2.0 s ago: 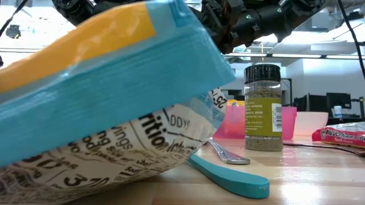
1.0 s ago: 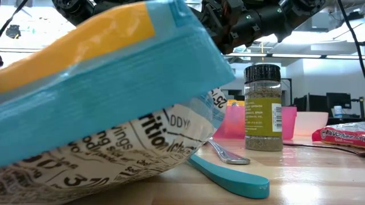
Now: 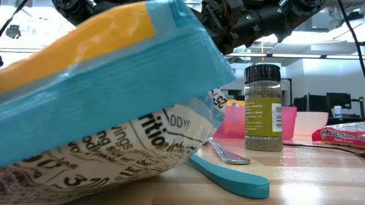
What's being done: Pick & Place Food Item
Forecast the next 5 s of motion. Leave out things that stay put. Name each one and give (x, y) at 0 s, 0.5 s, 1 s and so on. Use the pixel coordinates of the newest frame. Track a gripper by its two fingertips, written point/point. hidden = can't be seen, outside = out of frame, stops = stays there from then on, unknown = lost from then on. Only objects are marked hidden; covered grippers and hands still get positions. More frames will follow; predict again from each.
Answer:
robot's left gripper: (203, 38)/(205, 21) (203, 38)/(205, 21) (203, 38)/(205, 21) (203, 38)/(205, 21) (202, 40)/(204, 23) (203, 40)/(205, 23) (193, 27)/(195, 11) (169, 40)/(174, 32) (144, 63)/(152, 60) (127, 76)/(136, 74) (120, 79)/(130, 76)
robot's right gripper: (176, 43)/(177, 57) (176, 43)/(177, 57) (176, 43)/(177, 57) (176, 43)/(177, 57) (176, 41)/(177, 58) (182, 53)/(183, 71) (204, 64)/(202, 78) (214, 43)/(212, 58) (218, 40)/(220, 50) (218, 41)/(220, 50) (216, 37)/(219, 47)

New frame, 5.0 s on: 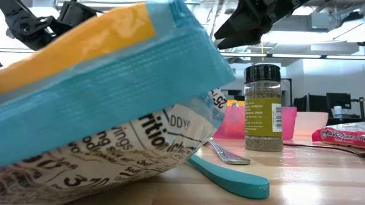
robot's left gripper: (120, 79)/(130, 76) (118, 87)/(129, 85) (119, 94)/(129, 93) (117, 98)/(128, 97) (117, 97)/(128, 96) (122, 93)/(133, 91) (126, 96)/(136, 96) (111, 98)/(121, 96) (110, 101)/(119, 100) stops

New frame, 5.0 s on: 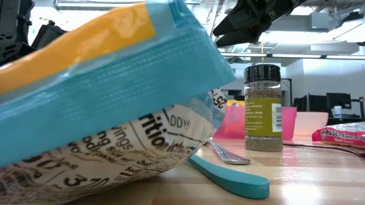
robot's left gripper: (108, 102)/(117, 101) (108, 102)/(117, 101) (107, 102)/(119, 101) (108, 100)/(121, 98) (111, 90)/(123, 86) (114, 74)/(125, 67) (135, 52)/(138, 41) (144, 39)/(144, 27) (151, 39)/(150, 26) (142, 47)/(139, 30) (149, 74)/(147, 57)
robot's right gripper: (215, 34)/(217, 44) (215, 34)/(217, 44) (215, 34)/(217, 44) (215, 34)/(217, 44) (215, 34)/(217, 45) (215, 34)/(217, 45) (215, 35)/(217, 45) (215, 35)/(218, 45) (216, 37)/(218, 46) (221, 45)/(223, 53) (221, 45)/(223, 53)

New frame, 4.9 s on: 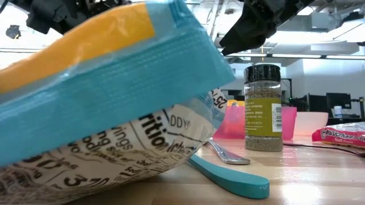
robot's left gripper: (147, 72)/(145, 55) (149, 92)/(149, 75) (152, 106)/(153, 89) (144, 132)/(145, 118) (152, 124)/(154, 108) (158, 138)/(160, 123) (161, 134)/(163, 121) (164, 139)/(165, 129) (164, 137)/(165, 131) (166, 135)/(166, 133) (166, 135)/(166, 133)

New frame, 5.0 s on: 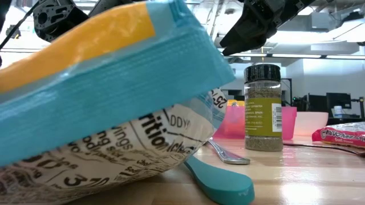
teal plastic knife: (206, 173) (206, 172) (212, 159) hidden hidden hidden hidden hidden hidden hidden hidden
robot's left gripper: (166, 135)/(166, 133) (168, 133)/(168, 132) (173, 120)/(173, 119) (168, 68)/(168, 68) (165, 58)/(165, 58) (164, 75)/(164, 75) (161, 78)/(161, 77) (162, 72)/(162, 72) (166, 87)/(166, 86) (169, 90)/(169, 89) (170, 96)/(170, 96)
robot's right gripper: (221, 46)/(223, 54) (221, 46)/(223, 54) (222, 46)/(224, 55) (222, 46)/(224, 55) (222, 46)/(224, 55) (222, 46)/(224, 55) (222, 47)/(224, 55) (222, 47)/(224, 55) (220, 56)/(224, 61) (218, 61)/(223, 65) (218, 61)/(222, 65)

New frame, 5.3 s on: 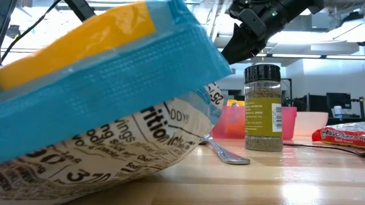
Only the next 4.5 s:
robot's left gripper: (169, 98)/(169, 98) (169, 99)/(169, 99) (169, 100)/(170, 99) (169, 100)/(170, 98) (168, 102)/(171, 98) (175, 78)/(177, 74) (184, 50)/(184, 45) (187, 36)/(186, 29) stops
robot's right gripper: (218, 61)/(222, 65) (218, 61)/(222, 65) (218, 61)/(222, 65) (218, 61)/(222, 65) (218, 61)/(222, 65) (218, 61)/(222, 65) (220, 64)/(224, 67) (239, 65)/(240, 69) (283, 29)/(272, 47) (305, 63)/(295, 75)

